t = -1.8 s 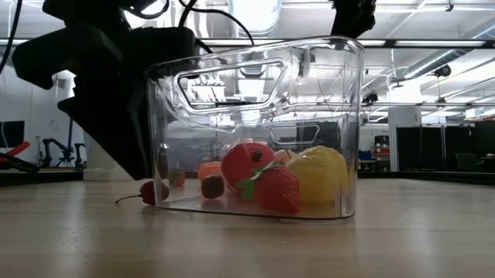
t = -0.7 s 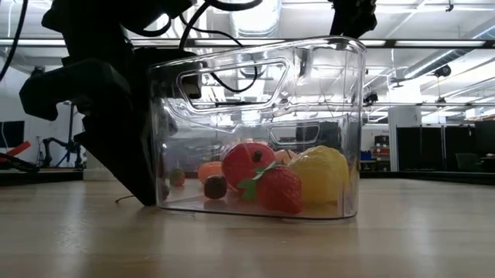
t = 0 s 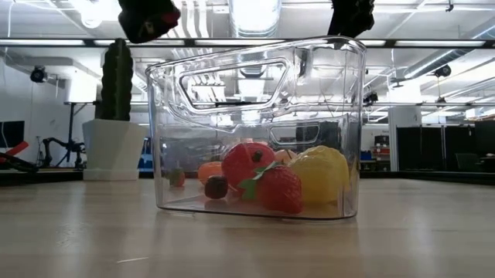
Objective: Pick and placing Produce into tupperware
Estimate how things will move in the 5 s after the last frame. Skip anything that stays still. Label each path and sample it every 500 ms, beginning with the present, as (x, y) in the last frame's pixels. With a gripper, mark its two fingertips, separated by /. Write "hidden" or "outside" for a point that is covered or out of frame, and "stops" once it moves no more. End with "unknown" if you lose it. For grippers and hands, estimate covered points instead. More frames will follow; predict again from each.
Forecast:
red cherry with stem: (166, 19) (238, 2) hidden hidden hidden hidden hidden hidden hidden hidden hidden
dark brown cherry: (217, 187) (217, 187) (199, 185) (203, 187) stops
robot's left gripper: (173, 23)/(170, 12) (253, 4)/outside (249, 47)/(253, 16) (192, 78)/(198, 57) (140, 107)/(144, 103) (104, 143)/(105, 144) (109, 153)/(107, 156) stops
robot's right gripper: (328, 42)/(336, 50) (328, 42)/(336, 50) (330, 47)/(335, 56) (322, 64)/(331, 75) (306, 133)/(310, 139) (290, 154)/(284, 156) (302, 181)/(290, 176) (293, 182)/(284, 177) (290, 182)/(283, 180) (291, 185)/(286, 183) (276, 159)/(275, 159)

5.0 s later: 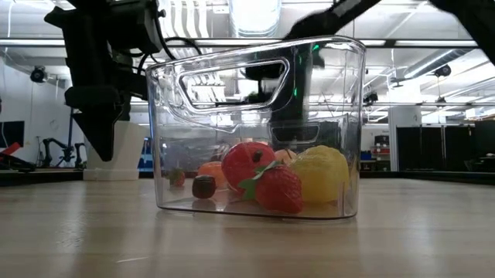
small red fruit: hidden (299, 80) (316, 83) hidden hidden hidden hidden hidden hidden hidden hidden
small strawberry with green stem: (177, 178) (177, 178) (177, 178) (177, 178) (177, 178) (179, 178) (182, 151) (210, 99) (242, 103) (238, 173) (244, 188)
robot's left gripper: (110, 156)/(109, 159) (135, 154)/(134, 156) (150, 162)/(153, 166) (156, 160)/(158, 164) (173, 158)/(171, 163) (179, 178)/(176, 183) (183, 173)/(182, 176) (204, 83)/(204, 78) (245, 95)/(254, 74) (190, 81)/(199, 71) (201, 129)/(206, 130)
robot's right gripper: (276, 159)/(275, 159) (290, 74)/(286, 80) (315, 74)/(307, 86) (328, 74)/(314, 91) (319, 42)/(316, 50) (325, 52)/(323, 56) (327, 65)/(325, 69) (327, 62)/(324, 65) (318, 62)/(317, 67) (316, 60)/(314, 66) (314, 64)/(315, 69)

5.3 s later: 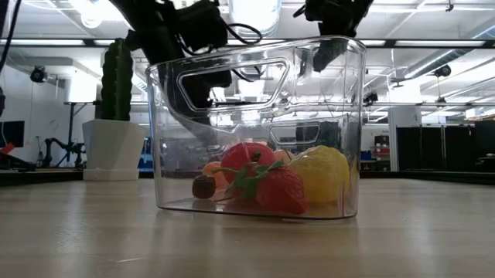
orange fruit: (217, 175) (220, 169) (224, 163) (227, 157) (262, 119) (291, 98) (295, 146) (296, 156) stops
large round red fruit: (248, 168) (248, 168) (248, 168) (248, 168) (248, 168) (247, 167) (238, 167) stops
robot's left gripper: (213, 146)/(215, 149) (217, 169)/(219, 175) (222, 172)/(225, 178) (212, 153)/(214, 156) (254, 51)/(258, 27) (270, 77)/(285, 34) (204, 74)/(223, 48) (153, 69)/(170, 57) (139, 73)/(155, 67) stops
robot's right gripper: (313, 68)/(316, 72) (311, 69)/(316, 73) (311, 68)/(316, 73) (311, 69)/(316, 74) (318, 72)/(321, 76) (319, 68)/(321, 73) (289, 87)/(297, 95) (244, 123)/(257, 127) (233, 145)/(253, 151) (237, 155)/(258, 160) (233, 160)/(254, 166)

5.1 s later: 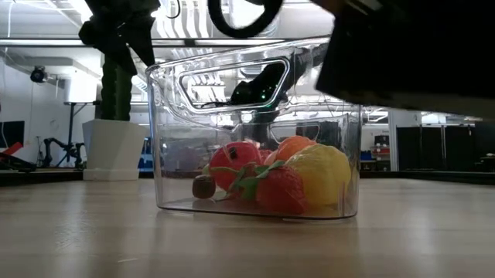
robot's left gripper: (137, 72)/(154, 67) (137, 72)/(153, 67) (137, 72)/(153, 67) (137, 73)/(153, 67) (137, 72)/(153, 67) (139, 72)/(156, 66) (144, 71)/(161, 65) (136, 89)/(161, 83) (137, 91)/(165, 84) (149, 90)/(174, 81) (186, 122)/(206, 117)
robot's right gripper: (234, 162)/(255, 168) (235, 166)/(256, 171) (235, 166)/(256, 171) (237, 166)/(257, 172) (237, 167)/(257, 172) (240, 156)/(259, 162) (256, 95)/(269, 105) (290, 58)/(299, 80) (285, 57)/(297, 85) (261, 23)/(274, 50) (284, 10)/(300, 31)

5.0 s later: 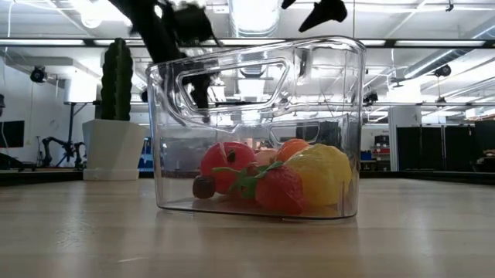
robot's left gripper: (186, 122)/(206, 117) (202, 157)/(219, 154) (209, 166)/(225, 164) (209, 166)/(222, 165) (213, 156)/(223, 155) (237, 66)/(243, 50) (251, 91)/(273, 57) (213, 92)/(241, 72) (206, 145)/(232, 139) (219, 170)/(246, 164) (220, 173)/(245, 167)
robot's right gripper: (284, 10)/(300, 31) (291, 19)/(308, 38) (290, 27)/(308, 44) (291, 28)/(309, 46) (291, 29)/(309, 46) (301, 27)/(316, 43) (320, 10)/(334, 29) (335, 19)/(349, 38) (331, 23)/(346, 41) (327, 23)/(344, 41) (325, 26)/(342, 42)

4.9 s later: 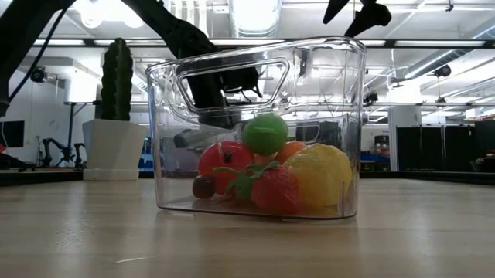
dark red cherry: hidden hidden hidden hidden hidden hidden hidden hidden (261, 66) (275, 88) (287, 107)
robot's left gripper: (219, 173)/(245, 167) (223, 172)/(241, 167) (222, 176)/(241, 171) (223, 181)/(242, 177) (225, 181)/(238, 179) (233, 176)/(244, 173) (230, 176)/(241, 174) (232, 176)/(240, 174) (242, 124)/(249, 121) (270, 71)/(276, 61) (266, 92)/(291, 61)
robot's right gripper: (325, 25)/(342, 42) (324, 25)/(343, 42) (324, 25)/(343, 42) (324, 26)/(343, 42) (324, 27)/(344, 43) (325, 27)/(343, 43) (325, 28)/(344, 43) (325, 28)/(344, 43) (327, 29)/(345, 44) (327, 26)/(343, 43) (329, 41)/(344, 58)

